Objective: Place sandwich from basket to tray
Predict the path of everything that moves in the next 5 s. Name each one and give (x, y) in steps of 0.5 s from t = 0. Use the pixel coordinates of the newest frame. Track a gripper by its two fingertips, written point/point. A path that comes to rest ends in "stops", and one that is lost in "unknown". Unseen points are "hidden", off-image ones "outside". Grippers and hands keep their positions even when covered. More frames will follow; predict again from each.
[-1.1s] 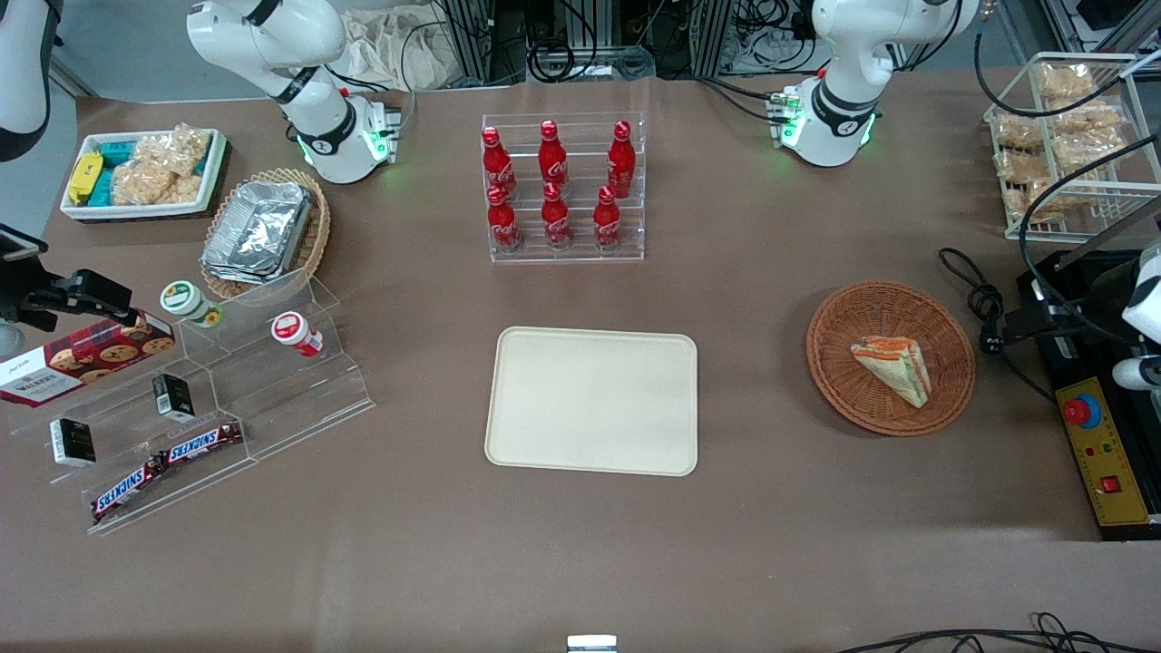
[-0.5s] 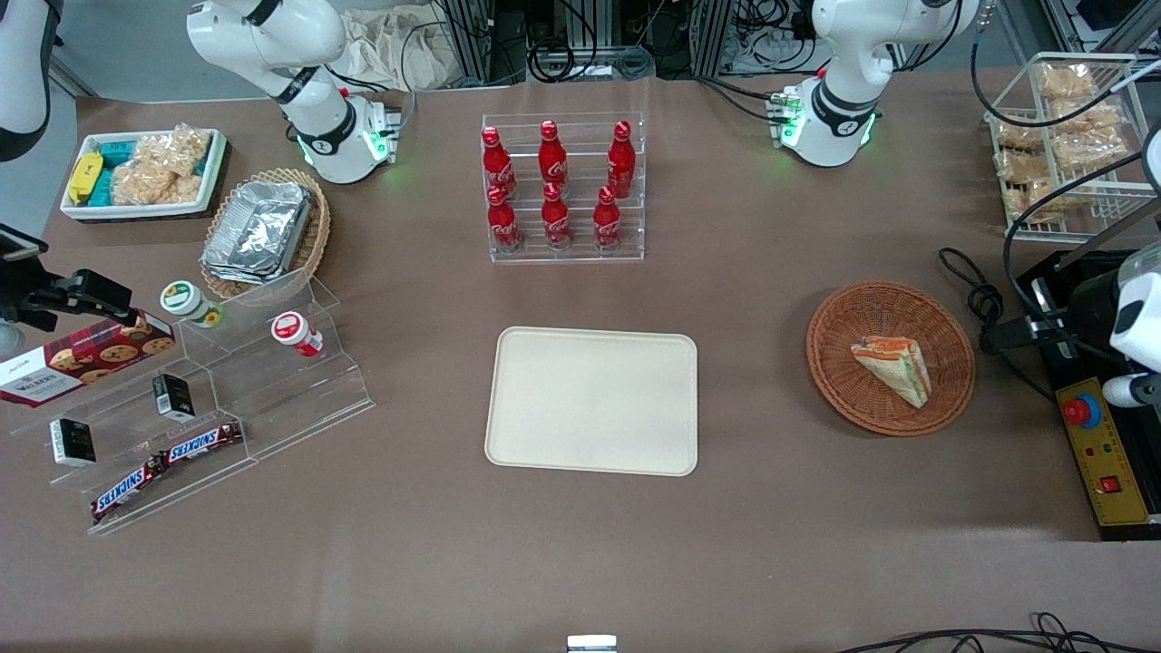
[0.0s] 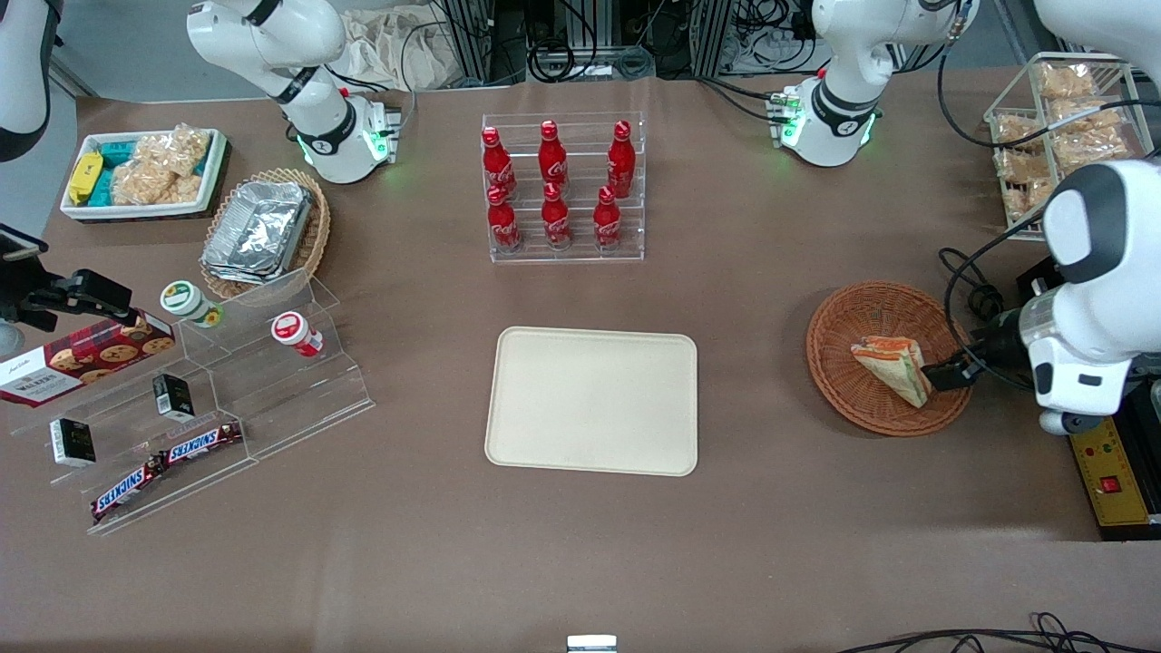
wrapped triangular sandwich: (894, 366) (894, 366) (894, 366) (895, 367) (897, 367) (900, 368) (895, 375) hidden hidden hidden (653, 412)
gripper: (936, 385)/(979, 349) (907, 375)/(942, 339) (903, 377)/(933, 342) (898, 375)/(925, 342) (903, 379)/(915, 359) (914, 376)/(919, 367) (908, 380)/(915, 373) (776, 399)/(784, 394) (687, 425)/(696, 422) (644, 419)/(653, 417) (641, 411)/(649, 409)

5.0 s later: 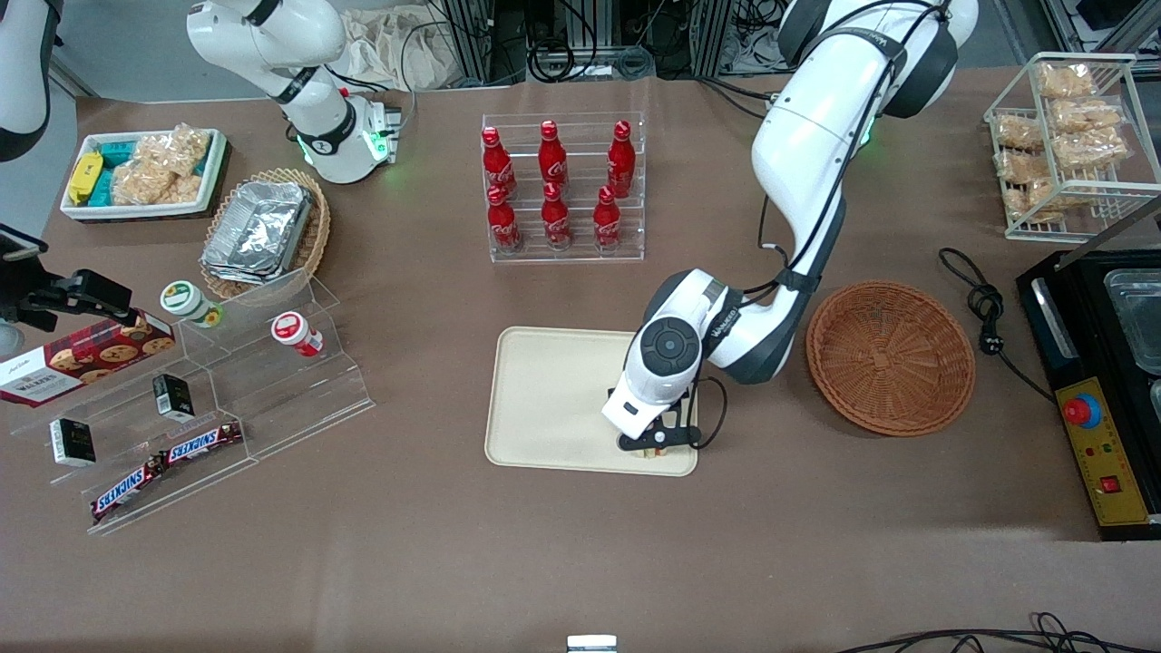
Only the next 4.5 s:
gripper: (641, 410)/(649, 409) (647, 401)/(663, 401) (632, 402)/(683, 401) (690, 382)/(748, 375) (798, 342)/(861, 333) (929, 329)/(997, 321) (943, 341)/(1014, 332) (922, 337)/(989, 328) (896, 321)/(964, 316) (914, 321)/(981, 315)

